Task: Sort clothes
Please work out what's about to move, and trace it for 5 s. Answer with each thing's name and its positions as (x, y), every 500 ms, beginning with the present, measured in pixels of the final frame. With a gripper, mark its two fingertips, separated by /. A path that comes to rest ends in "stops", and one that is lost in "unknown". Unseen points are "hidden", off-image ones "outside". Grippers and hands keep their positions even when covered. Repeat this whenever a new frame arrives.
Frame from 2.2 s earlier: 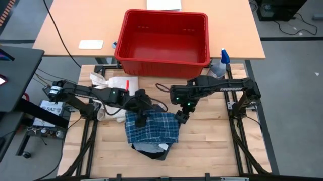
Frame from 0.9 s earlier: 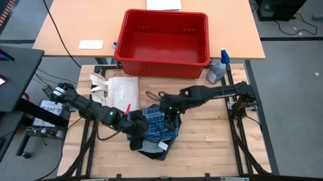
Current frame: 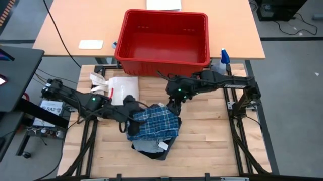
robot's left gripper: (145, 110)/(147, 121) (138, 97)/(141, 104) (136, 88)/(138, 93) (139, 92)/(141, 97) (138, 99)/(139, 104) (139, 102)/(139, 107) (139, 102)/(139, 107) (140, 101)/(141, 105) (144, 96)/(143, 98) (143, 94)/(140, 96) (141, 101)/(142, 105)
robot's right gripper: (166, 106)/(169, 100) (163, 104)/(165, 99) (155, 89)/(158, 85) (155, 78)/(160, 79) (153, 86)/(157, 85) (153, 87)/(157, 86) (153, 87)/(157, 85) (153, 88)/(156, 85) (150, 104)/(151, 101) (150, 101)/(150, 97) (154, 105)/(154, 101)

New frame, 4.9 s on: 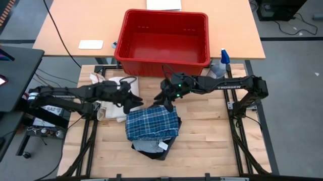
robot's left gripper: (143, 100)/(143, 103) (141, 116)/(141, 121) (140, 125)/(140, 130) (141, 124)/(141, 129) (148, 117)/(149, 122) (140, 125)/(140, 130) (128, 125)/(128, 131) (138, 126)/(138, 131) (147, 114)/(148, 120) (143, 119)/(143, 125) (131, 128)/(131, 133)
robot's right gripper: (154, 104)/(154, 100) (153, 117)/(153, 113) (169, 124)/(169, 119) (172, 120)/(172, 115) (153, 119)/(153, 113) (165, 123)/(165, 119) (168, 123)/(168, 119) (164, 121)/(164, 117) (155, 117)/(155, 112) (161, 121)/(161, 116) (171, 123)/(171, 119)

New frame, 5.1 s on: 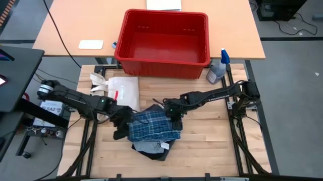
robot's left gripper: (128, 130)/(128, 135) (132, 123)/(132, 129) (142, 123)/(142, 128) (141, 132)/(140, 138) (137, 137)/(135, 143) (123, 146)/(121, 152) (135, 118)/(134, 123) (137, 115)/(136, 119) stops
robot's right gripper: (171, 123)/(171, 119) (172, 116)/(172, 112) (158, 117)/(158, 113) (165, 131)/(164, 126) (175, 136)/(175, 132) (180, 138)/(179, 134) (150, 105)/(152, 102) (151, 89)/(153, 87) (149, 91)/(152, 90) (141, 103)/(143, 103) (141, 108)/(143, 108)

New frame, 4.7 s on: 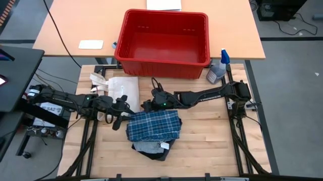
robot's left gripper: (136, 115)/(135, 119) (137, 116)/(137, 120) (142, 117)/(141, 120) (142, 119)/(141, 121) (140, 126)/(139, 129) (138, 123)/(138, 126) (137, 128)/(137, 132) (133, 133)/(133, 137) (125, 137)/(124, 141) (143, 120)/(144, 125) (142, 133)/(142, 137)
robot's right gripper: (141, 105)/(143, 105) (141, 110)/(143, 109) (142, 123)/(142, 121) (141, 123)/(141, 120) (147, 129)/(147, 124) (148, 131)/(149, 125) (154, 132)/(155, 126) (161, 135)/(162, 129) stops

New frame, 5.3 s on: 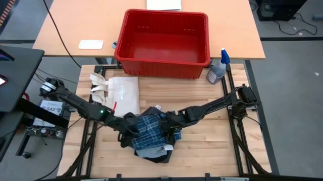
robot's left gripper: (139, 132)/(139, 136) (134, 131)/(133, 135) (135, 134)/(134, 138) (136, 135)/(135, 139) (138, 138)/(138, 142) (139, 137)/(138, 141) (138, 137)/(138, 141) (139, 133)/(138, 137) (134, 124)/(133, 129) (130, 112)/(130, 116) (132, 109)/(133, 113)
robot's right gripper: (162, 137)/(162, 131) (162, 137)/(162, 131) (162, 135)/(162, 129) (151, 133)/(152, 127) (151, 131)/(152, 125) (167, 132)/(167, 126) (166, 122)/(167, 116) (155, 123)/(154, 116) (148, 125)/(149, 119) (143, 119)/(145, 113) (144, 110)/(147, 107)

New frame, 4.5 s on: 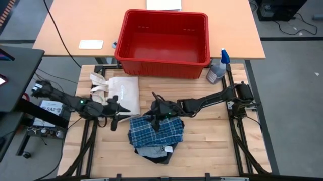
blue plaid shorts: (156, 130) (156, 130) (156, 130) (156, 130) (156, 130) (156, 130) (159, 132) (162, 133) (165, 133) stops
gray folded garment: (154, 139) (154, 139) (154, 139) (154, 139) (154, 139) (154, 139) (157, 140) (159, 141) (162, 142) stops
black folded garment: (157, 136) (157, 136) (157, 136) (157, 136) (157, 136) (157, 136) (159, 137) (162, 138) (164, 139) stops
robot's left gripper: (130, 112)/(130, 116) (132, 109)/(133, 113) (133, 112)/(133, 115) (133, 109)/(133, 112) (131, 106)/(130, 109) (139, 125)/(139, 129) (141, 134)/(141, 138) (135, 135)/(136, 139) (146, 129)/(146, 133) (143, 135)/(143, 138) (138, 136)/(139, 139)
robot's right gripper: (143, 119)/(145, 113) (144, 110)/(147, 107) (145, 109)/(148, 107) (145, 113)/(147, 110) (144, 126)/(145, 121) (155, 131)/(155, 126) (165, 134)/(165, 129) (175, 136)/(175, 130) (160, 135)/(160, 129) (167, 135)/(168, 130) (189, 132)/(189, 127)

